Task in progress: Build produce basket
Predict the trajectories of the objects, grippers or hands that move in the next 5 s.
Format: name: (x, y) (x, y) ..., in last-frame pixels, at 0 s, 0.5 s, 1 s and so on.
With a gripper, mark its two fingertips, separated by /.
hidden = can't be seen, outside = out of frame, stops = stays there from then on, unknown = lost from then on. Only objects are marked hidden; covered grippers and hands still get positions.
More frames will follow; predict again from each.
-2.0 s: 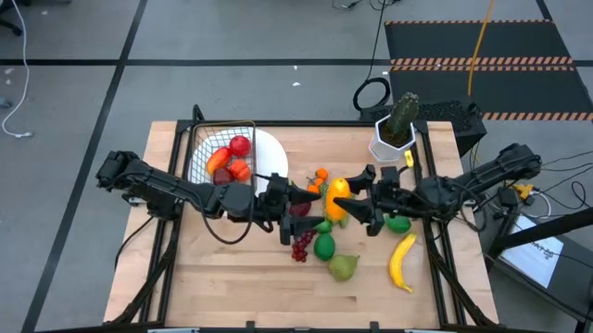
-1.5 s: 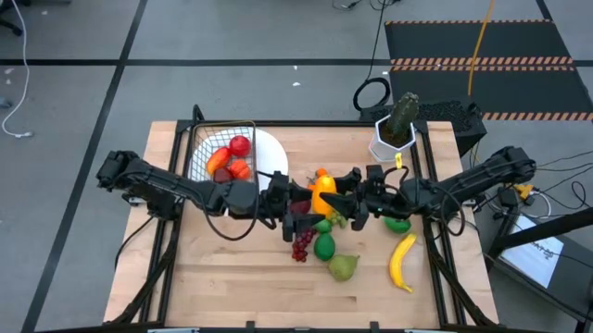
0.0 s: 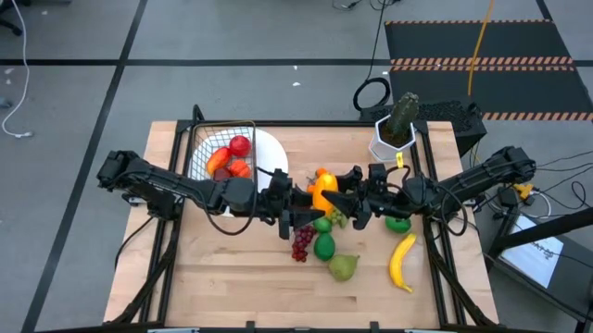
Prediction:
yellow mango: (325, 193) (326, 194) (326, 195) (309, 189) (287, 180) (265, 172) (251, 167) (239, 173) (237, 180) stops
robot's left gripper: (325, 201)/(325, 213) (329, 206)/(329, 219) (330, 206)/(329, 218) (327, 202)/(325, 215) (301, 186)/(302, 200) (260, 178)/(266, 190) (228, 172)/(238, 183) (226, 175)/(236, 184) (222, 173)/(237, 186) (222, 174)/(235, 181) (233, 192)/(241, 198)
robot's right gripper: (322, 191)/(321, 179) (322, 191)/(321, 179) (323, 191)/(322, 179) (332, 197)/(328, 178) (347, 194)/(342, 174) (348, 197)/(346, 180) (346, 198)/(346, 181) (345, 196)/(346, 178) (349, 193)/(349, 180) (356, 222)/(364, 219) (361, 254)/(376, 250)

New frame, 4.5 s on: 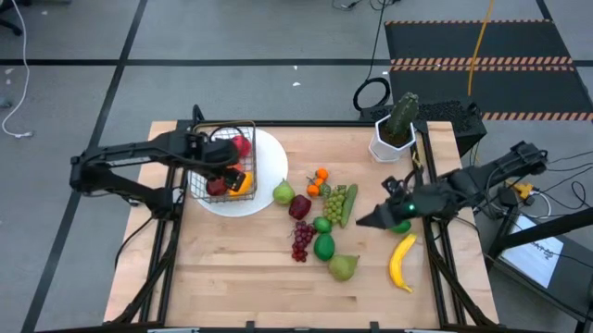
large olive-green pear: (343, 267) (343, 267) (343, 267) (343, 267) (343, 267) (343, 267) (343, 267) (343, 267) (341, 267) (337, 264) (331, 258)
robot's left gripper: (222, 174)/(235, 181) (233, 192)/(241, 198) (239, 208)/(245, 214) (245, 218)/(250, 225) (257, 227)/(263, 234) (261, 225)/(267, 231) (263, 219)/(269, 225) (266, 213)/(272, 219) (270, 206)/(276, 212) (270, 206)/(276, 211) (280, 208)/(285, 214)
robot's right gripper: (356, 222)/(364, 219) (361, 254)/(376, 250) (368, 274)/(373, 252) (369, 275)/(360, 249) (360, 272)/(352, 250) (362, 265)/(356, 253) (361, 262)/(358, 255) (359, 261)/(356, 255) (357, 260)/(355, 255) (354, 262)/(353, 262) (349, 259)/(348, 259)

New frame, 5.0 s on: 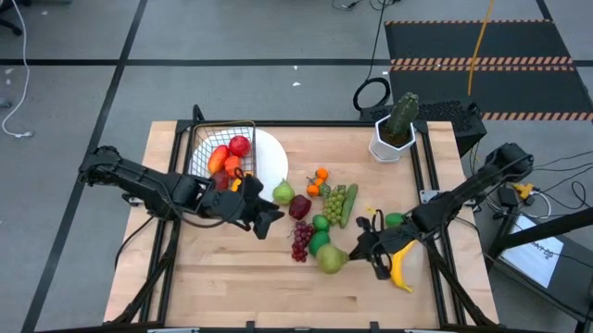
large olive-green pear: (331, 258) (329, 257) (328, 257) (324, 250) (322, 244) (321, 242) (321, 241) (321, 240) (321, 240) hidden hidden
robot's left gripper: (280, 208)/(285, 214) (284, 209)/(289, 222) (307, 223)/(309, 246) (324, 236)/(325, 261) (330, 232)/(329, 256) (336, 232)/(334, 254) (337, 237)/(334, 253) (334, 229)/(332, 248) (335, 232)/(333, 248) (332, 233)/(332, 247) (325, 215)/(326, 230)
robot's right gripper: (349, 259)/(348, 259) (342, 245)/(342, 245) (343, 262)/(343, 262) (341, 256)/(341, 256) (340, 250)/(340, 250) (337, 247)/(337, 247) (337, 247)/(337, 247) (336, 247)/(337, 247) (333, 246)/(334, 246) (339, 243)/(340, 243) (341, 212)/(341, 210)

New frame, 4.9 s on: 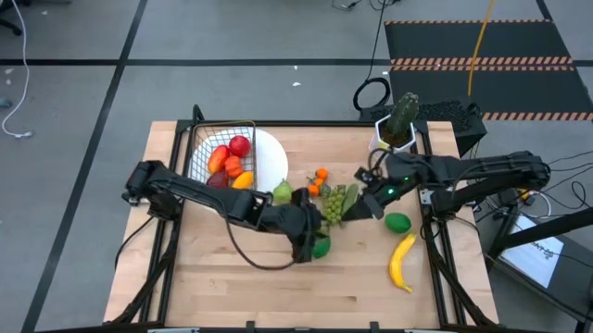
large olive-green pear: hidden hidden hidden (255, 164) (250, 154) (249, 149) (248, 145) (249, 150) (249, 160) (235, 158) (230, 161)
robot's left gripper: (326, 219)/(327, 235) (310, 189)/(313, 204) (278, 159)/(280, 173) (256, 143)/(257, 153) (252, 133)/(254, 148) (252, 125)/(256, 147) (252, 124)/(256, 145) (253, 128)/(255, 141) (255, 139)/(255, 143) (240, 148)/(248, 157) (231, 148)/(242, 154)
robot's right gripper: (342, 220)/(342, 219) (339, 198)/(339, 197) (338, 198)/(339, 196) (339, 202)/(340, 200) (339, 203)/(340, 200) (341, 206)/(341, 205) (339, 201)/(339, 201) stops

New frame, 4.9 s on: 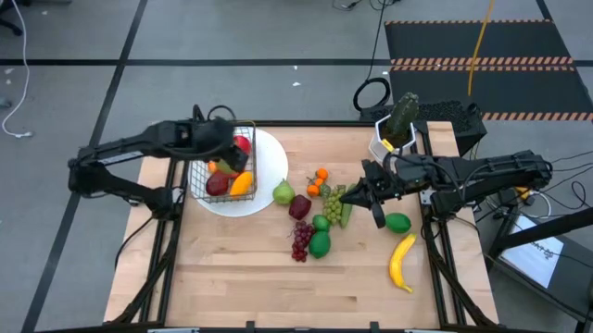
large olive-green pear: (228, 161) (237, 159) (241, 161) stops
robot's left gripper: (232, 146)/(243, 153) (238, 145)/(249, 147) (238, 146)/(253, 149) (234, 138)/(248, 142) (238, 162)/(246, 166) (246, 173)/(255, 177) (246, 167)/(255, 169) (247, 166)/(256, 167) (248, 166)/(257, 167) (250, 164)/(259, 164) (251, 161)/(260, 162)
robot's right gripper: (339, 200)/(339, 200) (340, 187)/(340, 187) (338, 184)/(338, 184) (337, 180)/(337, 180) (326, 192)/(326, 192) (307, 190)/(308, 184) (291, 192)/(291, 176) (284, 197)/(283, 178) (283, 202)/(282, 183) (285, 202)/(284, 186) (289, 202)/(289, 186)

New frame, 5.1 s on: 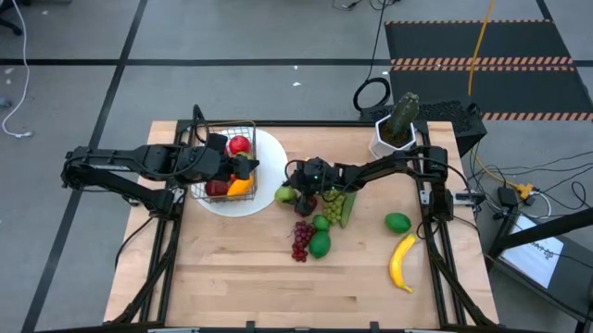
small light green pear: (285, 194) (289, 194) (297, 184) (305, 174) (308, 169) (307, 169) (306, 169) (300, 161) (287, 146) (267, 166) (258, 190)
robot's left gripper: (251, 161)/(260, 162) (251, 161)/(260, 162) (251, 158)/(260, 160) (256, 155)/(262, 150) (278, 146)/(284, 138) (299, 154)/(305, 148) (302, 151)/(304, 150) (301, 146)/(301, 146) (283, 121)/(283, 121) (263, 140)/(263, 140) (257, 178)/(257, 179)
robot's right gripper: (289, 202)/(290, 187) (289, 198)/(289, 186) (291, 189)/(291, 175) (305, 174)/(305, 157) (310, 181)/(309, 163) (308, 181)/(307, 162) (308, 181)/(307, 163) (308, 182)/(308, 160) (309, 177)/(307, 167) (311, 189)/(308, 183) (317, 211)/(315, 203)

